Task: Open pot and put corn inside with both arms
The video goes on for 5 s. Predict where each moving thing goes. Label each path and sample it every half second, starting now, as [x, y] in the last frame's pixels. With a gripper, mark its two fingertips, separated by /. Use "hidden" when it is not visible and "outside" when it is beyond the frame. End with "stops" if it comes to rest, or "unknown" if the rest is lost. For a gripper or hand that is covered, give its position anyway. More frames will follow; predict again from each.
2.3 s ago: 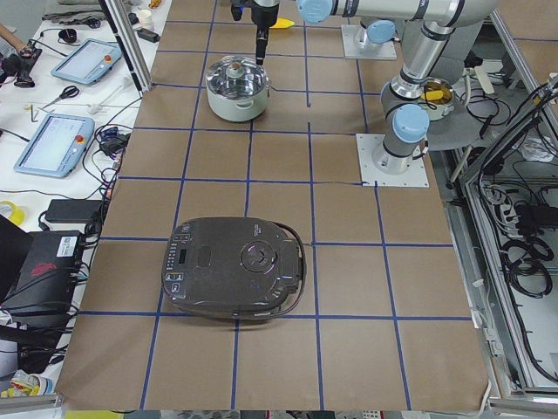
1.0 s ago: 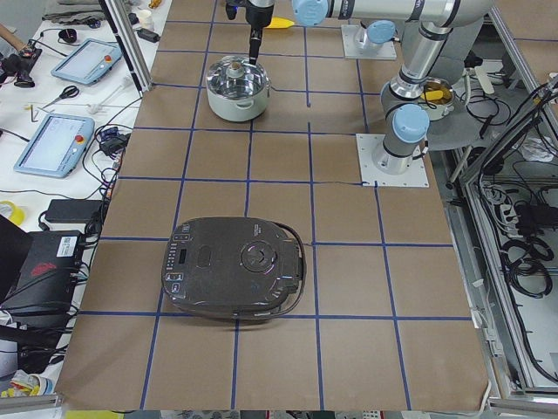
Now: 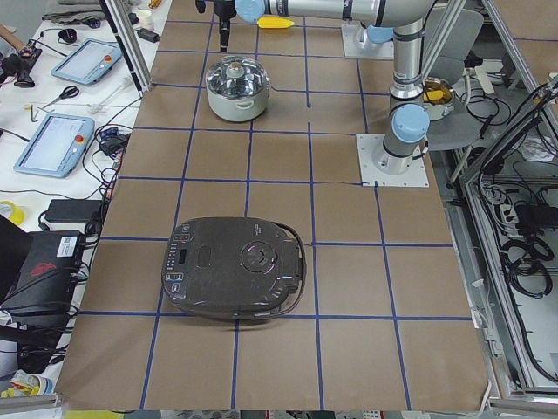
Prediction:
glass pot lid: [237, 76] [237, 76] [237, 76] [237, 76] [237, 76] [237, 76] [236, 74] [235, 72] [234, 70] [223, 98] [226, 131]
left gripper: [223, 52]/[224, 47] [223, 55]/[224, 50] [223, 58]/[223, 53] [223, 63]/[224, 57] [226, 72]/[227, 64] [228, 74]/[229, 65] [230, 71]/[230, 64] [231, 68]/[232, 63] [232, 65]/[233, 61] [220, 95]/[221, 90] [224, 128]/[225, 122]

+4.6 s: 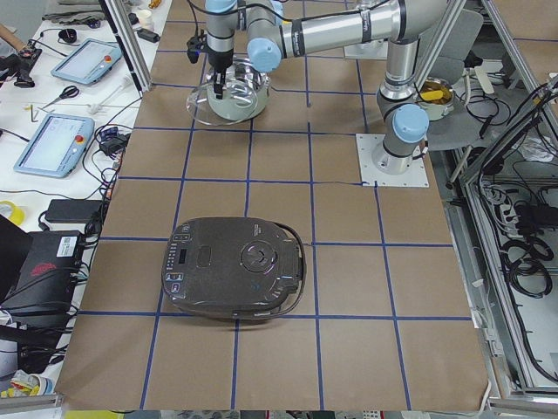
glass pot lid: [221, 101] [227, 134] [233, 167] [237, 176] stops
yellow corn cob: [276, 23] [272, 18] [268, 13] [253, 9] [243, 21] [237, 40] [231, 60] [230, 72] [232, 80] [234, 88] [235, 91]
left gripper: [219, 98]/[220, 93] [224, 131]/[225, 126] [230, 165]/[231, 159] [235, 174]/[236, 168] [240, 155]/[240, 150] [244, 127]/[245, 121] [249, 99]/[250, 92] [252, 84]/[253, 78] [256, 77]/[257, 71] [259, 70]/[260, 64] [255, 66]/[256, 59]
right gripper: outside outside [264, 17]/[264, 11] [249, 13]/[249, 8] [239, 26]/[239, 20] [234, 45]/[235, 39] [229, 64]/[230, 58] outside outside outside outside

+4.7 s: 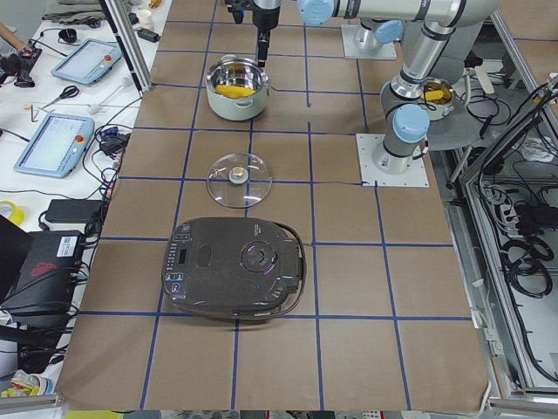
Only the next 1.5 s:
left gripper: [261, 67]/[262, 61] [252, 64]/[253, 58] [244, 62]/[245, 56] [243, 59]/[244, 53]

